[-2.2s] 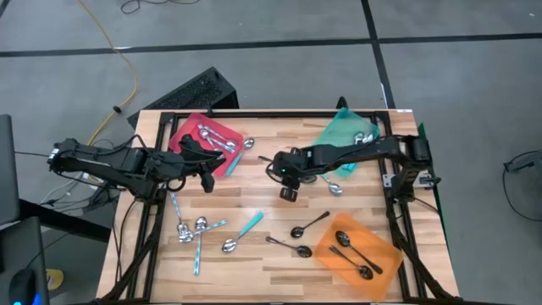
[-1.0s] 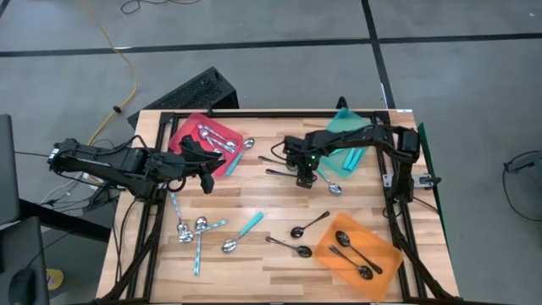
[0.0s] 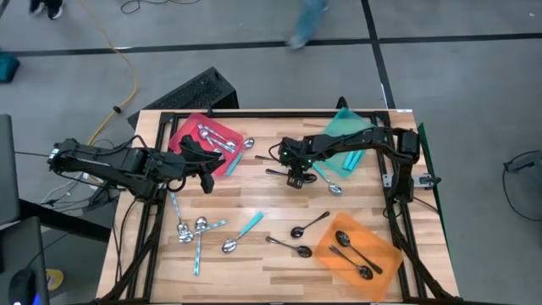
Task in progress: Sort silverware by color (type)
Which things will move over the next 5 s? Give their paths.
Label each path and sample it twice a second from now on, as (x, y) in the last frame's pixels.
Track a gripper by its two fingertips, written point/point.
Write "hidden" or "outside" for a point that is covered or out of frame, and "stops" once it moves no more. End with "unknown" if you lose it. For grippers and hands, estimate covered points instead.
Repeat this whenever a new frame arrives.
black spoon: (294, 175) (294, 179) (294, 179) (294, 179) (294, 179) (295, 177) (291, 171) (292, 170) (310, 172) (338, 186) (351, 204)
robot's right gripper: (290, 175)/(293, 167) (292, 177)/(294, 169) (293, 181)/(294, 173) (293, 185)/(295, 177) (298, 181)/(298, 180) (297, 179)/(297, 178) (289, 172)/(289, 171) (285, 171)/(285, 171) (310, 172)/(310, 171) (340, 185)/(340, 184) (353, 205)/(353, 205)

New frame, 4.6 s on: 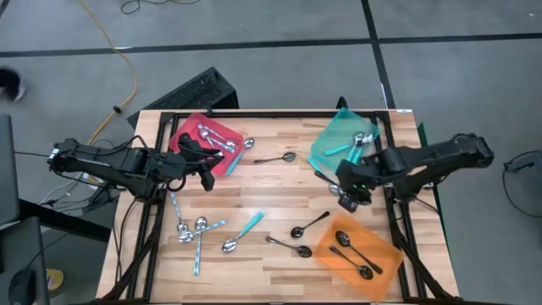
black spoon: (344, 189) (352, 208) (358, 219) (363, 231) (368, 242) (368, 242) stops
robot's right gripper: (343, 189)/(344, 189) (354, 210)/(355, 209) (363, 229)/(363, 228) (373, 240)/(374, 240) (370, 244)/(370, 243) (368, 245)/(368, 244) (367, 244)/(367, 243) (368, 245)/(369, 244) (368, 247)/(369, 246) (363, 244)/(364, 242) (363, 245)/(364, 241)

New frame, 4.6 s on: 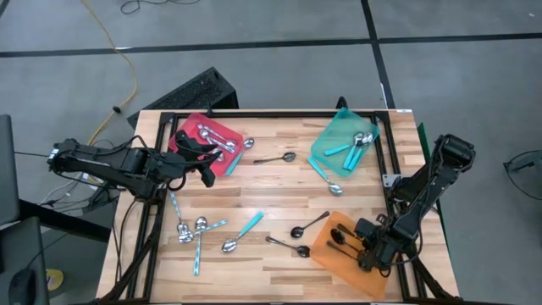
robot's left gripper: (217, 146)/(221, 150) (217, 146)/(221, 150) (217, 146)/(221, 150) (217, 146)/(221, 150) (217, 146)/(221, 150) (218, 146)/(221, 151) (218, 156)/(221, 161) (218, 203)/(219, 209) (205, 237)/(207, 242) (196, 251)/(201, 254) (196, 249)/(203, 253)
robot's right gripper: (362, 244)/(363, 242) (362, 245)/(364, 241) (361, 248)/(365, 241) (361, 255)/(365, 247) (360, 264)/(362, 254) (333, 235)/(334, 225) (303, 205)/(305, 196) (301, 200)/(303, 190) stops

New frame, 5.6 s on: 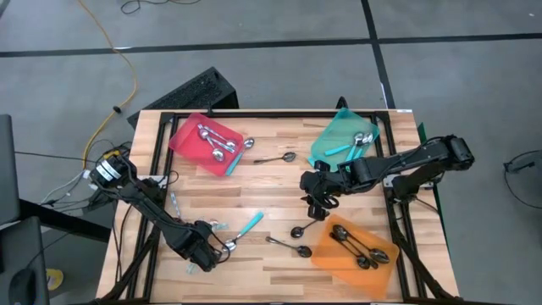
silver spoon with patterned handle: (203, 244) (207, 241) (223, 219) (236, 201) (240, 196) (244, 192) (247, 185) (249, 178) (251, 176) (251, 176) (247, 172)
robot's left gripper: (197, 253)/(199, 254) (203, 248)/(203, 248) (221, 219)/(221, 219) (242, 203)/(242, 203) (249, 208)/(249, 208) (247, 202)/(247, 202) (249, 195)/(249, 195) (252, 187)/(252, 188) (253, 184)/(253, 184) (254, 182)/(253, 185) (240, 185)/(239, 191)
robot's right gripper: (301, 199)/(303, 190) (301, 199)/(303, 190) (286, 196)/(288, 187) (272, 185)/(273, 175) (267, 187)/(267, 176) (264, 177)/(264, 168) (250, 185)/(249, 178) (247, 186)/(246, 179) (247, 182)/(247, 180) (247, 181)/(247, 180) (246, 171)/(246, 170)

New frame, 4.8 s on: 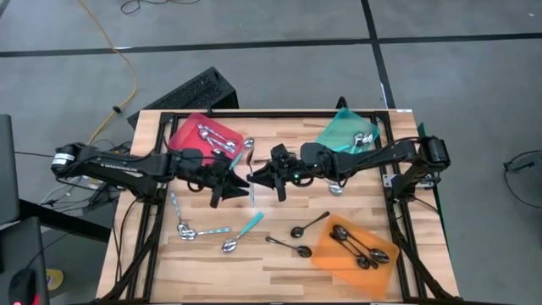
silver spoon with patterned handle: (252, 176) (241, 165) (231, 155) (222, 144) (216, 135) (213, 130) (214, 131) (215, 133) (216, 134) (208, 142) (200, 144)
robot's left gripper: (250, 186)/(249, 192) (220, 176)/(221, 181) (202, 161)/(204, 165) (199, 163)/(201, 167) (197, 165)/(200, 169) (196, 165)/(199, 169) (196, 163)/(199, 167) stops
robot's right gripper: (247, 178)/(247, 177) (245, 160)/(246, 159) (233, 153)/(233, 151) (220, 147)/(220, 146) (215, 139)/(215, 138) (212, 135)/(213, 134) (212, 132)/(212, 130) (215, 138)/(216, 137) (216, 138)/(218, 136) (216, 138)/(218, 136) (214, 129)/(216, 127)

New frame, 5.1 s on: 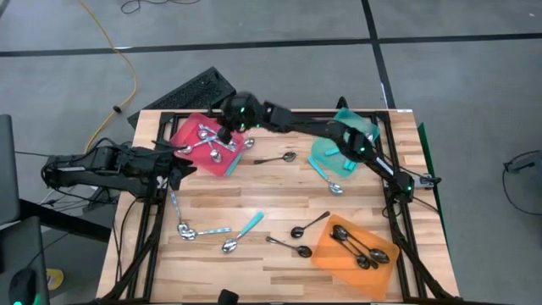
spoon with teal handle: (242, 232) (242, 232) (242, 232) (242, 232) (242, 232) (242, 232) (242, 232) (242, 231) (247, 214) (245, 188) (236, 168)
robot's left gripper: (193, 163)/(197, 168) (209, 180)/(211, 187) (230, 193)/(233, 201) (237, 214)/(240, 222) (242, 217)/(245, 225) (243, 224)/(246, 233) (243, 228)/(248, 238) (241, 228)/(242, 230) (250, 219)/(250, 220) (253, 187)/(253, 188) (236, 167)/(236, 167)
robot's right gripper: (215, 122)/(217, 119) (249, 95)/(250, 90) (294, 106)/(295, 101) (299, 108)/(301, 104) (301, 103)/(303, 99) (301, 105)/(303, 101) (300, 106)/(302, 102) (299, 108)/(301, 104) (299, 108)/(301, 104) (295, 112)/(296, 108) (258, 117)/(259, 113)

